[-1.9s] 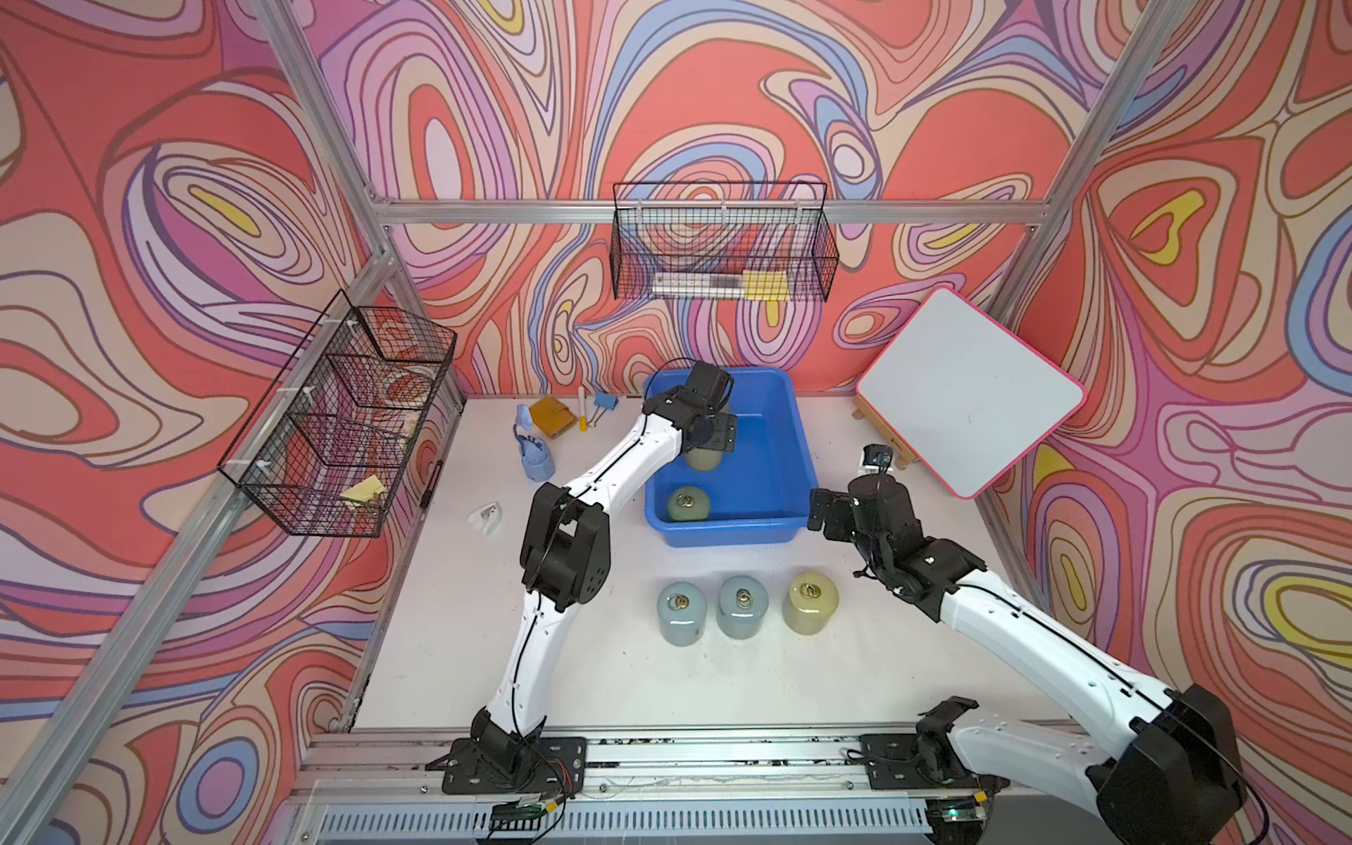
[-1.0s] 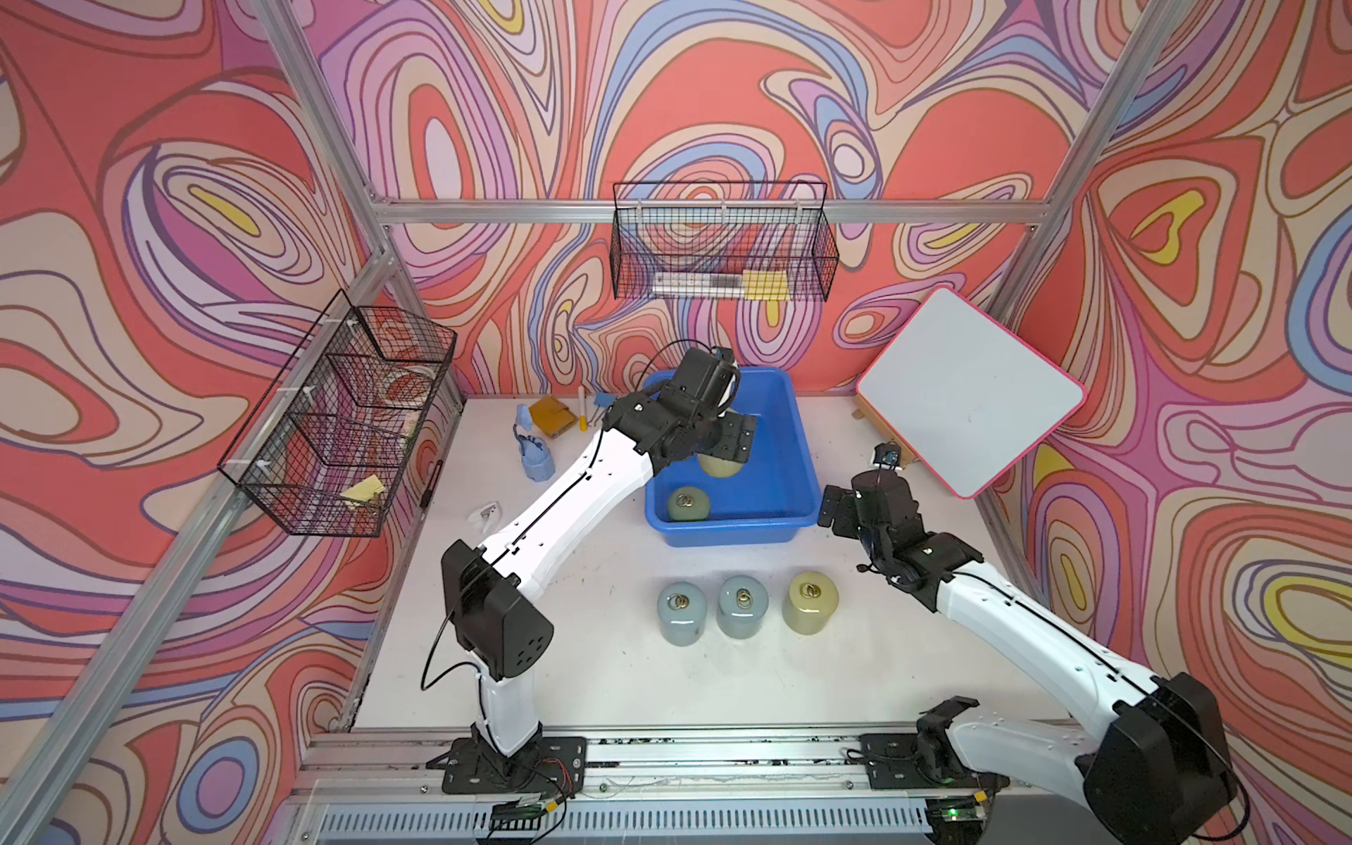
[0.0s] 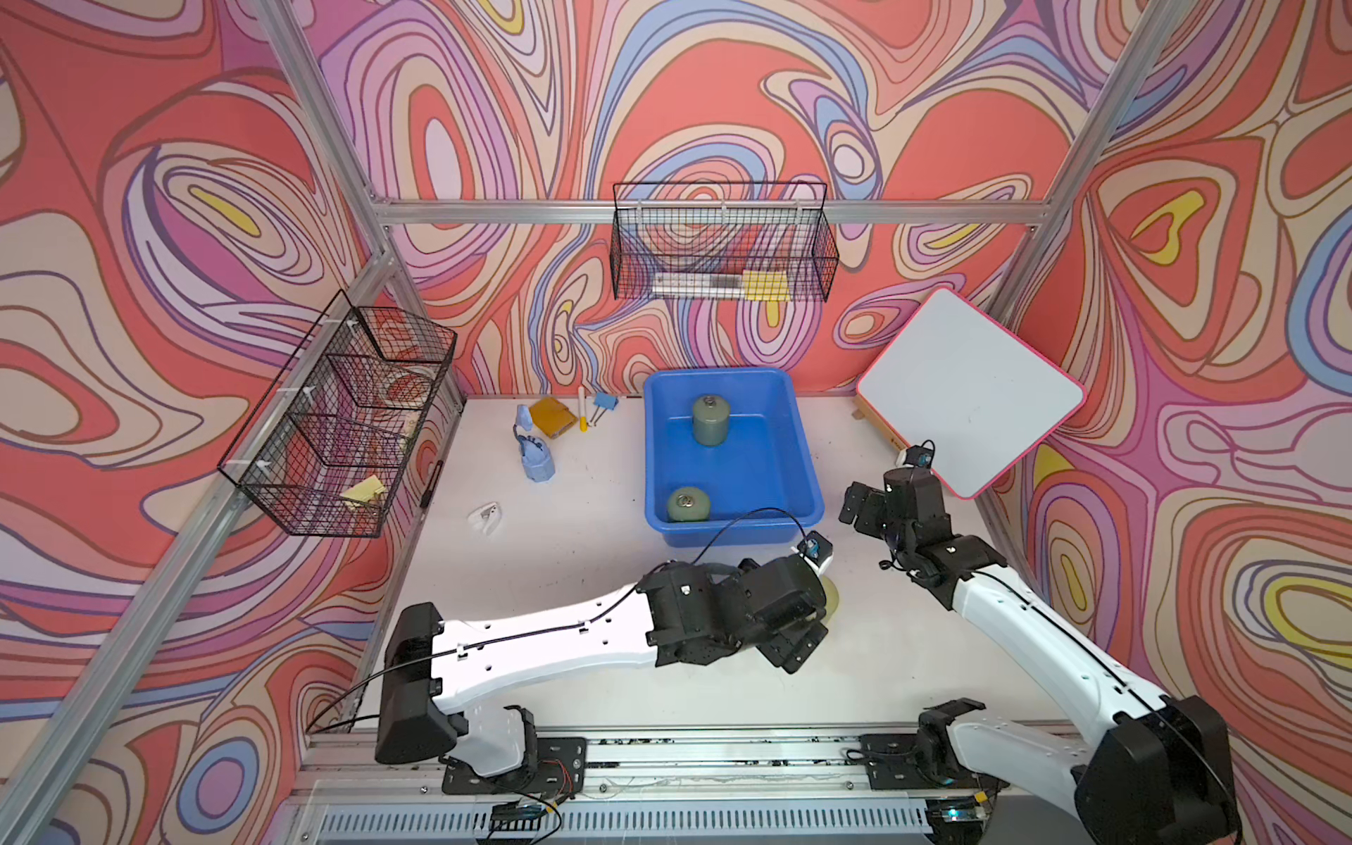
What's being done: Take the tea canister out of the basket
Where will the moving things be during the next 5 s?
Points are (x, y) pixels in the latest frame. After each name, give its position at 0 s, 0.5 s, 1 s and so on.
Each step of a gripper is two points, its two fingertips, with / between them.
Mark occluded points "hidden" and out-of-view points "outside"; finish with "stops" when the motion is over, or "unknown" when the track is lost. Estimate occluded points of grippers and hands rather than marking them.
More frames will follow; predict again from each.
robot's left gripper: (770, 586)/(815, 629) (791, 635)/(832, 681) (790, 651)/(827, 695) (789, 653)/(828, 697) (799, 629)/(850, 678) (742, 530)/(804, 561) (698, 463)/(756, 480) (691, 434)/(741, 444) (691, 413)/(738, 418) stops
robot's right gripper: (850, 492)/(904, 509) (850, 494)/(904, 511) (850, 494)/(904, 511) (849, 494)/(902, 511) (848, 494)/(901, 511) (836, 492)/(887, 504) (822, 492)/(870, 500) stops

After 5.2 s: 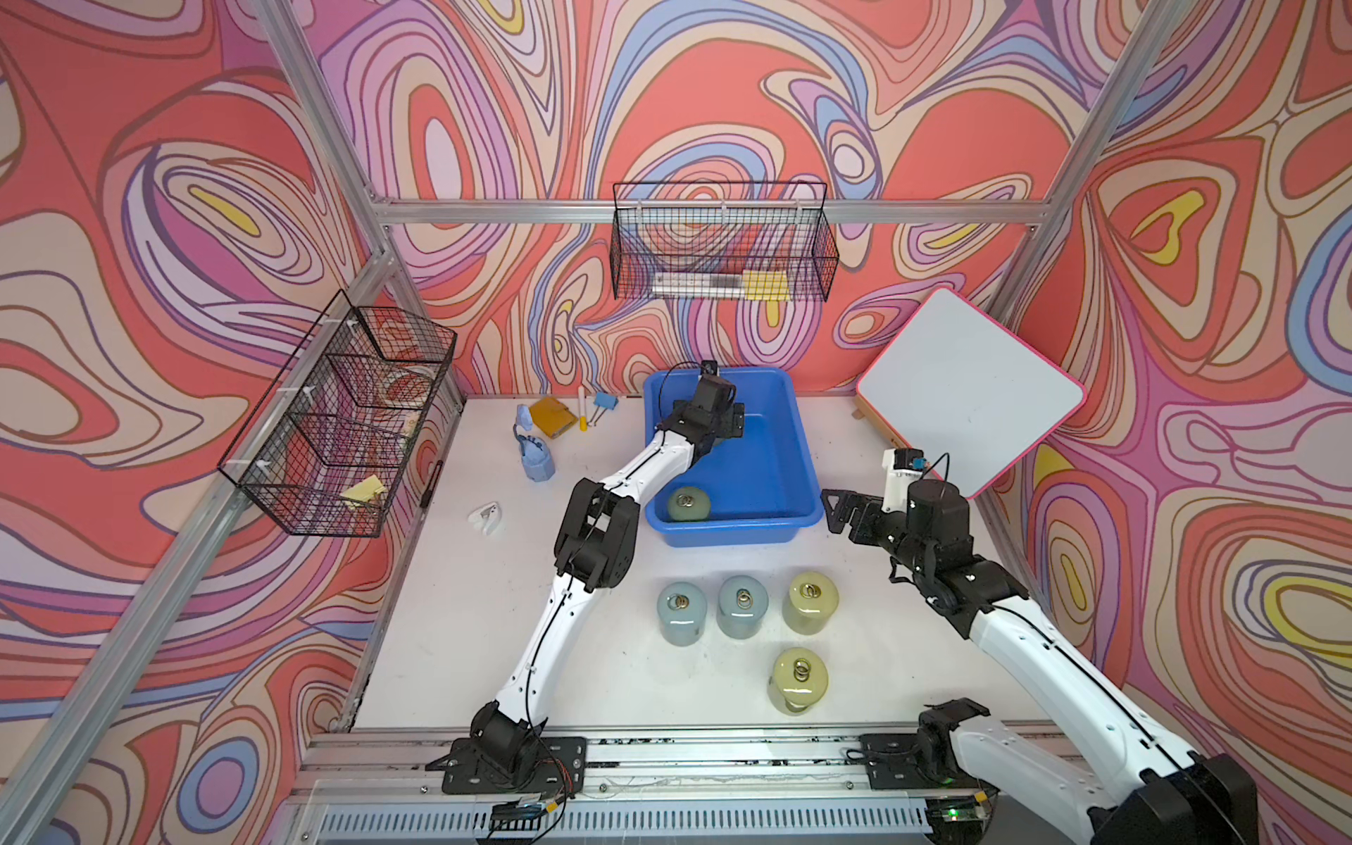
robot's left gripper: (692, 408)/(736, 411) (693, 406)/(734, 408) (695, 403)/(733, 405) (696, 404)/(736, 406) (697, 406)/(733, 408) (690, 421)/(726, 424) (688, 415)/(731, 418) (686, 420)/(730, 423) (686, 431)/(728, 435) stops

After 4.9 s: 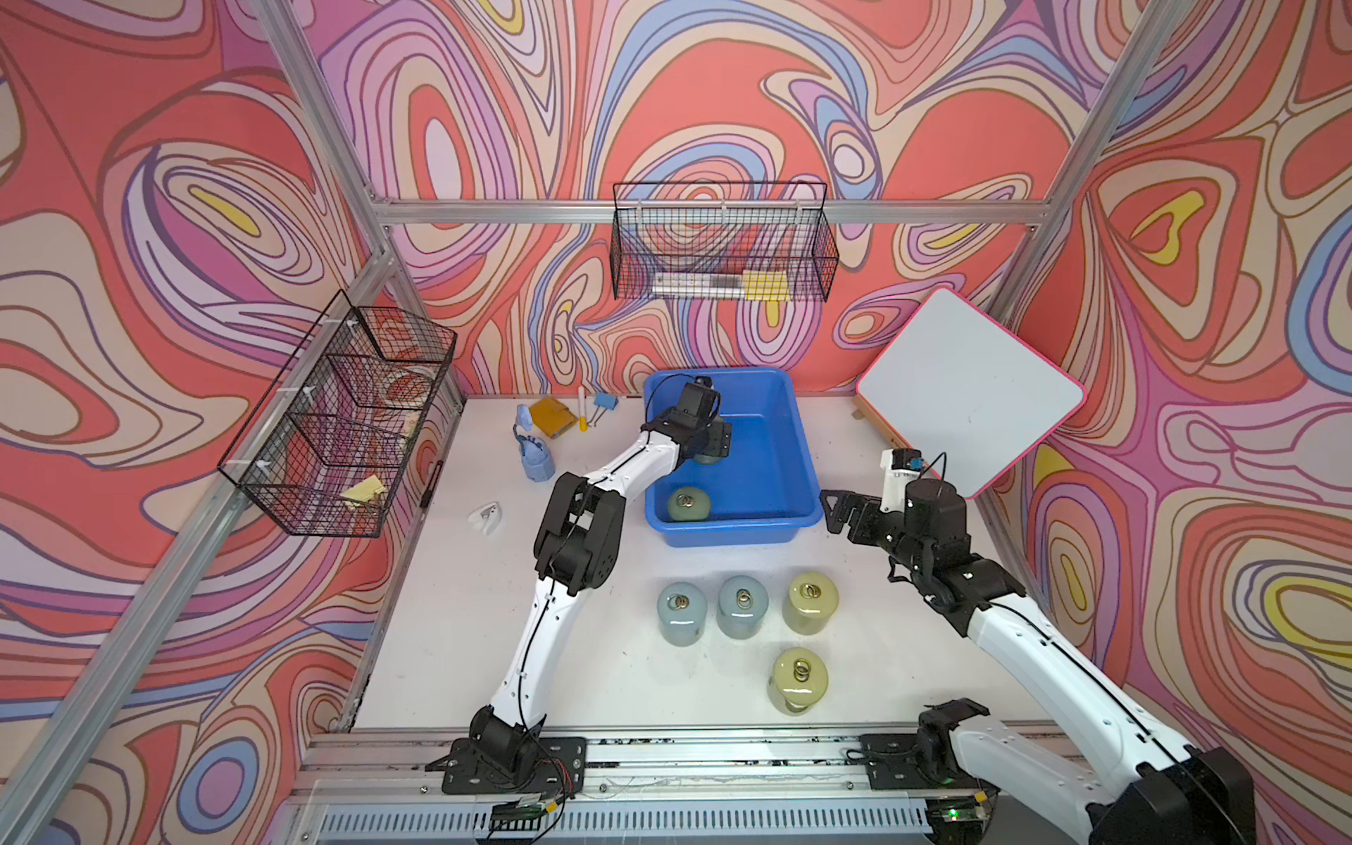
sage green tea canister: (706, 442) hidden hidden (704, 454) (676, 530) (696, 607) (723, 653) (727, 670) stops
robot's left gripper: (691, 431)/(727, 436) (690, 410)/(729, 417) (698, 393)/(741, 406) (671, 445)/(718, 463) (649, 525)/(696, 549) (681, 599)/(721, 639) (701, 632)/(737, 675) (709, 650)/(744, 692) (709, 657)/(743, 698) (714, 650)/(755, 698) (721, 631)/(767, 678)
robot's right gripper: (824, 494)/(872, 502) (824, 494)/(872, 502) (821, 496)/(868, 503) (803, 496)/(845, 499) (797, 495)/(838, 500) (792, 493)/(834, 498) (792, 492)/(834, 497) (792, 492)/(834, 497) (793, 492)/(834, 497) (793, 492)/(834, 497) (794, 480)/(836, 485)

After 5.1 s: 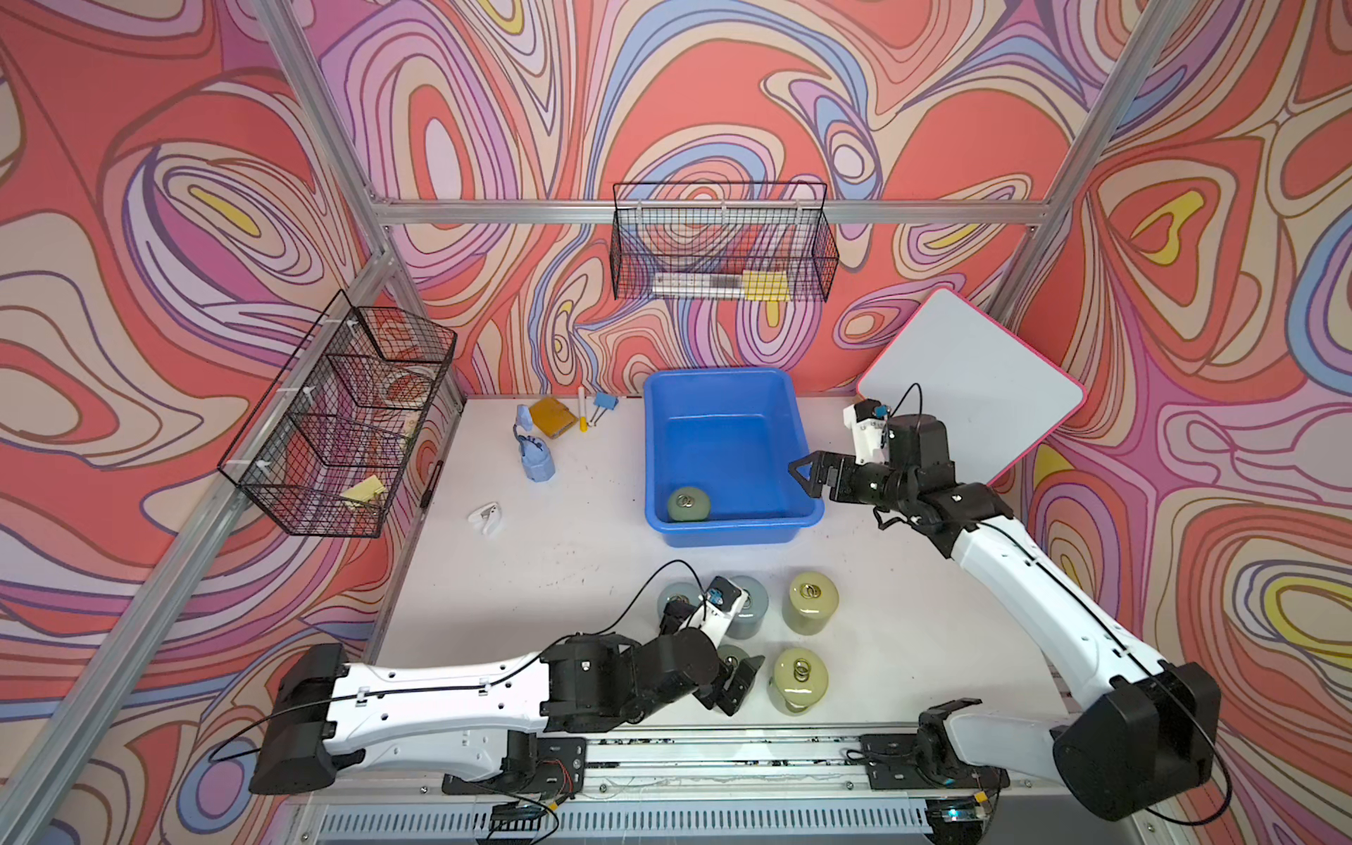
dark green tea canister: (687, 505) (687, 505) (687, 505) (687, 505) (687, 505) (688, 505) (693, 505) (693, 505) (701, 502) (715, 493) (722, 484)
robot's left gripper: (711, 616)/(762, 660) (635, 560)/(695, 581) (571, 551)/(630, 554) (559, 553)/(619, 558) stops
robot's right gripper: (791, 468)/(833, 472) (730, 496)/(774, 489) (684, 502)/(730, 488) (667, 504)/(713, 491) (664, 512)/(709, 499) (675, 514)/(719, 499) (676, 514)/(716, 500) (677, 514)/(716, 499) (685, 513)/(724, 497) (701, 487)/(742, 473) (705, 477)/(748, 464)

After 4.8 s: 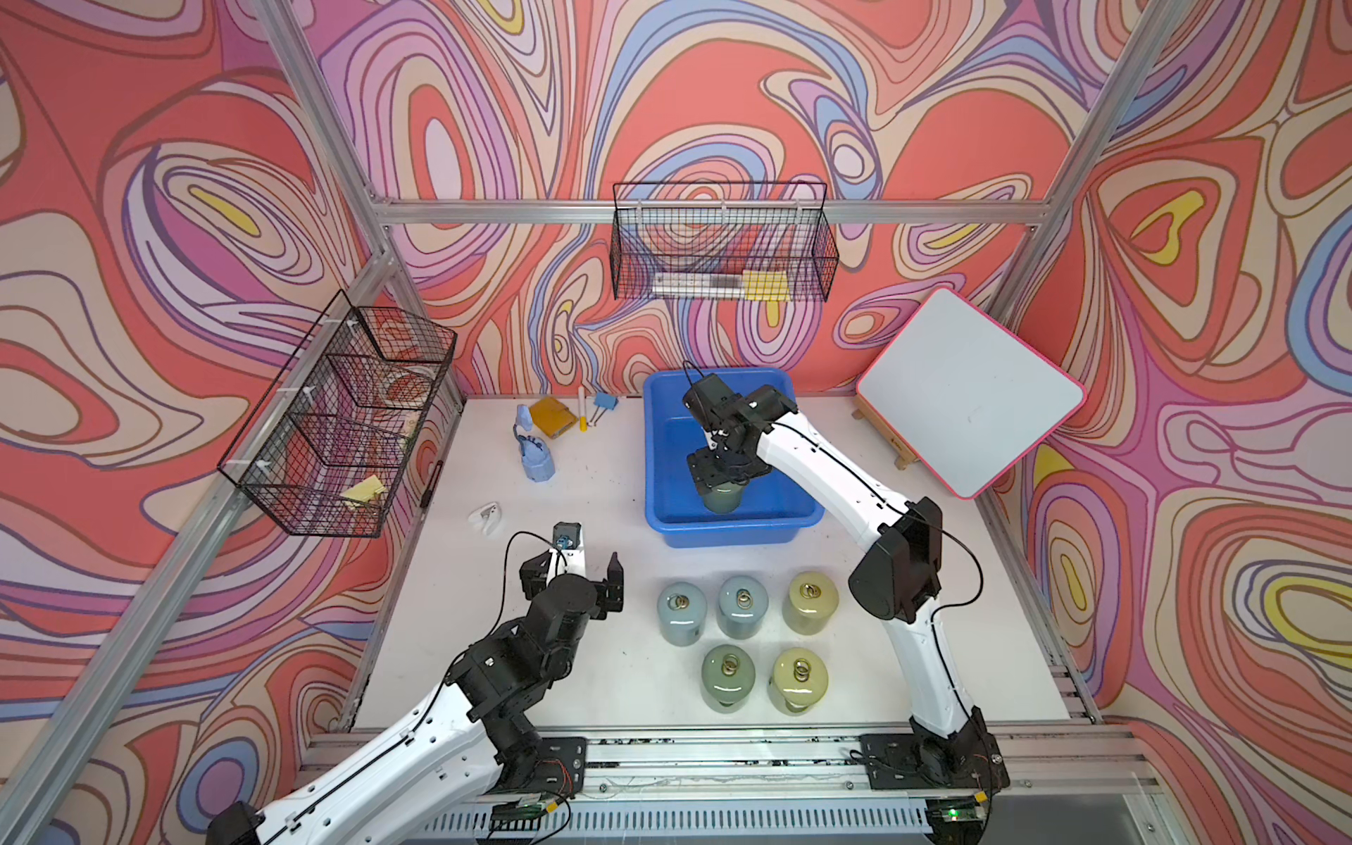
dark green tea canister: (720, 488) (726, 477) (696, 521) (668, 605) hidden (651, 684) stops
robot's left gripper: (554, 551)/(615, 555) (547, 552)/(608, 554) (518, 555)/(581, 549) (498, 561)/(562, 549) (475, 573)/(539, 552) (473, 574)/(537, 552) (473, 574)/(537, 553) (473, 574)/(537, 553) (489, 568)/(554, 555) (541, 552)/(602, 561) (522, 524)/(581, 524)
robot's right gripper: (703, 483)/(745, 470) (708, 469)/(753, 456) (685, 511)/(730, 491) (638, 620)/(680, 585) (634, 678)/(675, 638) (633, 699)/(673, 659) (632, 702)/(671, 663) (624, 704)/(671, 660) (625, 662)/(677, 618) (768, 513)/(829, 504) (859, 484)/(918, 496)

